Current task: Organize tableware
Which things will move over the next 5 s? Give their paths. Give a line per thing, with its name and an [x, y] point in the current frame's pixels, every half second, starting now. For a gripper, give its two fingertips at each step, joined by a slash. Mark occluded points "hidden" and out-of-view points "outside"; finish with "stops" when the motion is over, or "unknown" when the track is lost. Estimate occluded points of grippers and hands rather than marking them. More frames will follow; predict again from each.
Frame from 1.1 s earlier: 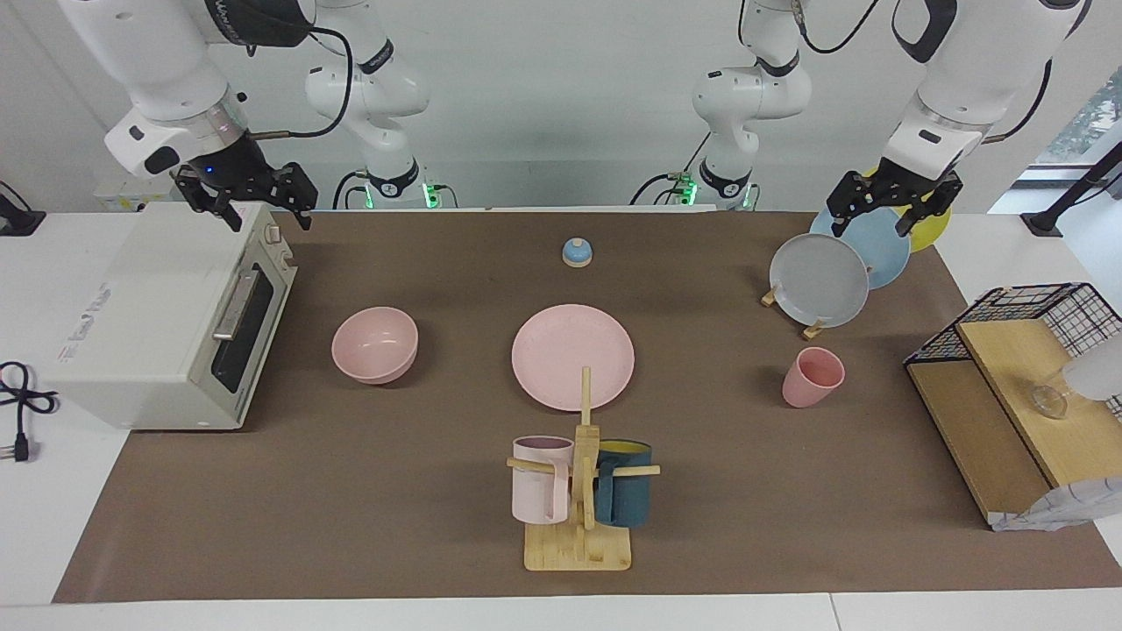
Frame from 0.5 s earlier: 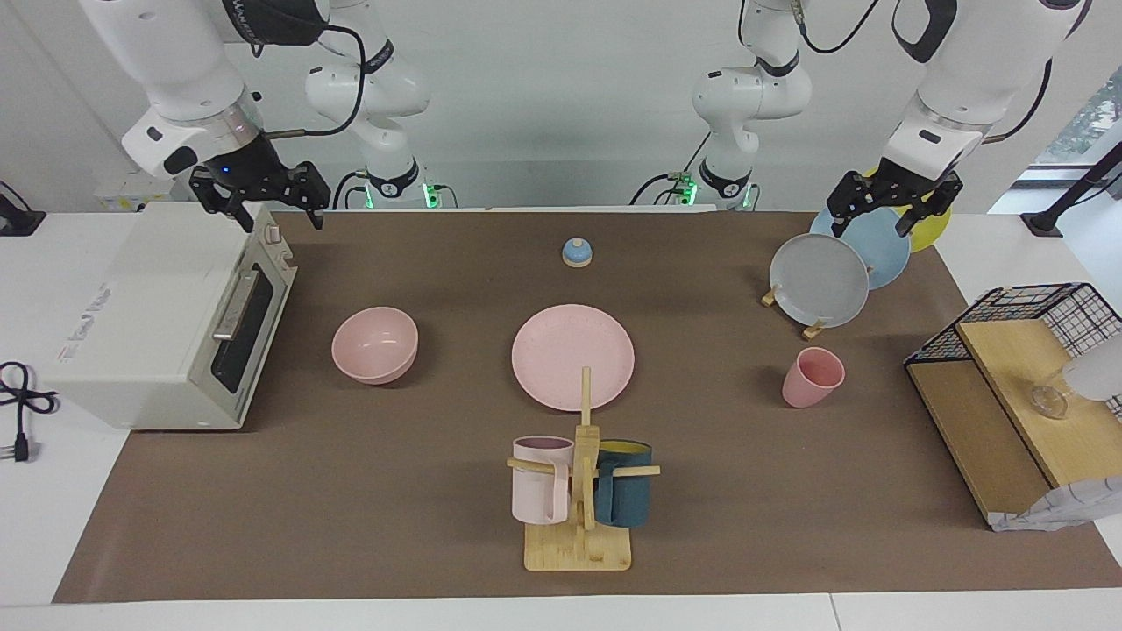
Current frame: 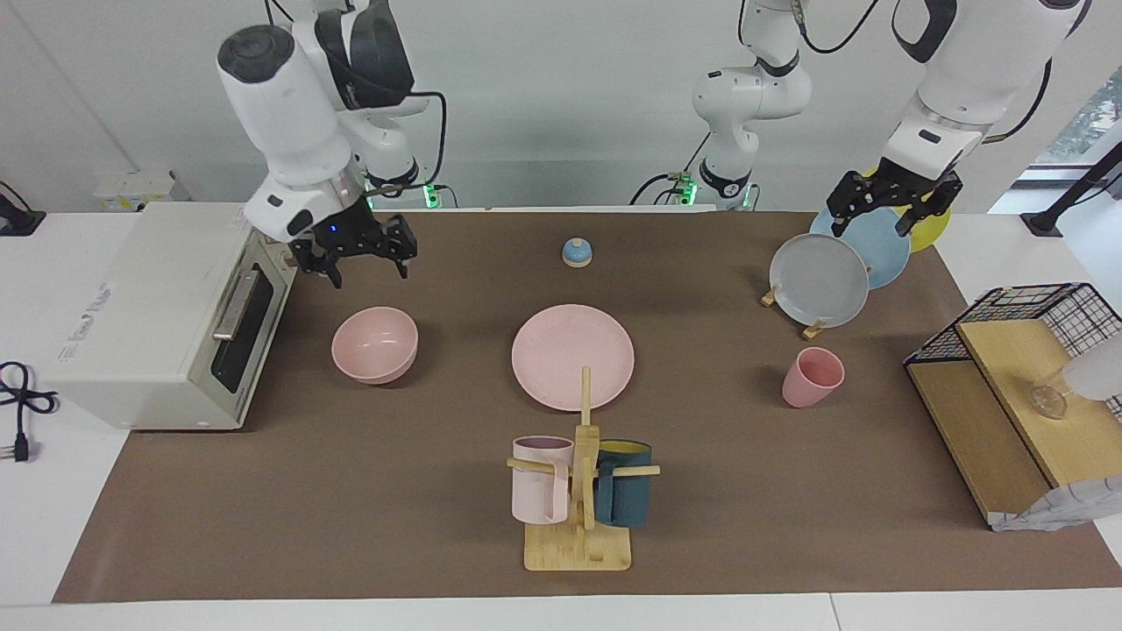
pink bowl: [375, 345] [375, 345] [375, 345] [375, 346] [375, 346] [440, 322] [550, 317] [580, 341] [573, 347] stops
pink cup: [812, 377] [812, 377] [812, 377] [812, 377] [812, 377] [812, 377] [812, 377] [812, 377] [812, 377] [815, 376] [780, 356]
robot's left gripper: [841, 232]/[900, 230] [841, 232]/[900, 230] [841, 232]/[900, 230] [841, 232]/[900, 230] [841, 232]/[900, 230] [843, 238]/[903, 237] [816, 349]/[869, 348] [784, 366]/[835, 366] [776, 371]/[816, 371] [794, 374]/[797, 374] [801, 334]/[804, 333]
robot's right gripper: [340, 283]/[400, 275] [396, 344]/[447, 335] [400, 337]/[448, 329] [405, 341]/[430, 336] [413, 340]/[415, 340] [484, 314]/[487, 313] [605, 319]/[608, 319] [616, 348]/[619, 348] [604, 350]/[614, 350] [580, 333]/[606, 335] [438, 292]/[499, 292]

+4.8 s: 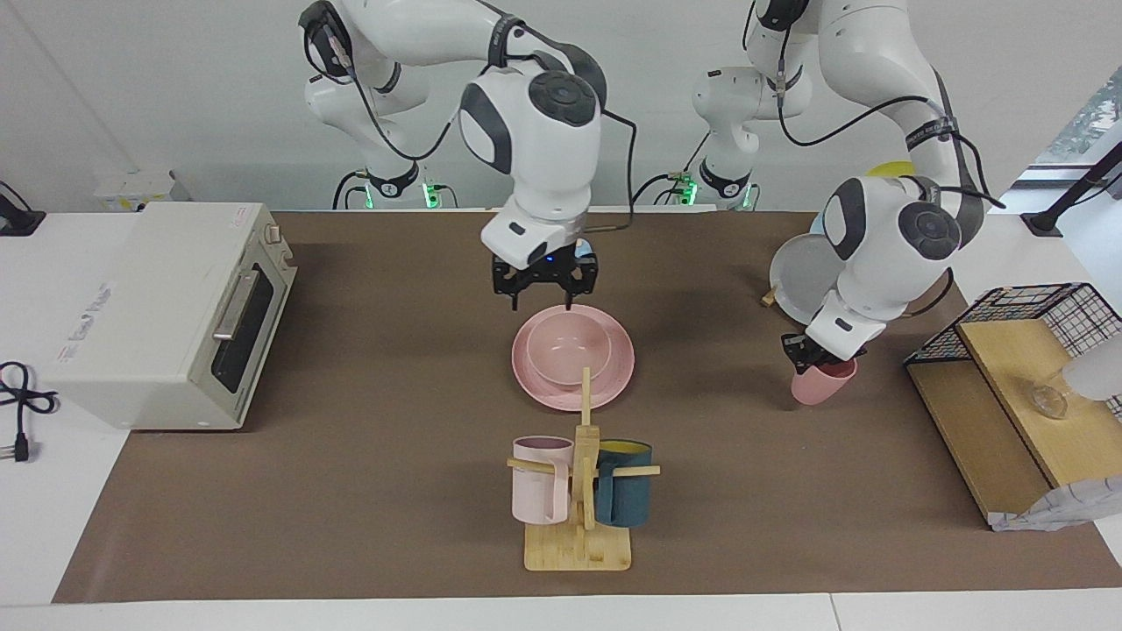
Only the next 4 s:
pink cup: [822, 375] [698, 320] [600, 309] [566, 333] stops
robot's left gripper: [805, 362]/[808, 362] [684, 296]/[687, 295] [556, 313]/[558, 312] [544, 336]/[547, 335] [547, 346]/[549, 345] [544, 355]/[567, 347] [644, 314]/[694, 295] [832, 242]/[889, 232] [815, 238]/[870, 231]
robot's right gripper: [488, 300]/[539, 300] [362, 276]/[425, 274] [313, 243]/[375, 241] [285, 258]/[346, 256] [288, 258]/[349, 255] [272, 258]/[332, 257] [266, 257]/[326, 256] stops

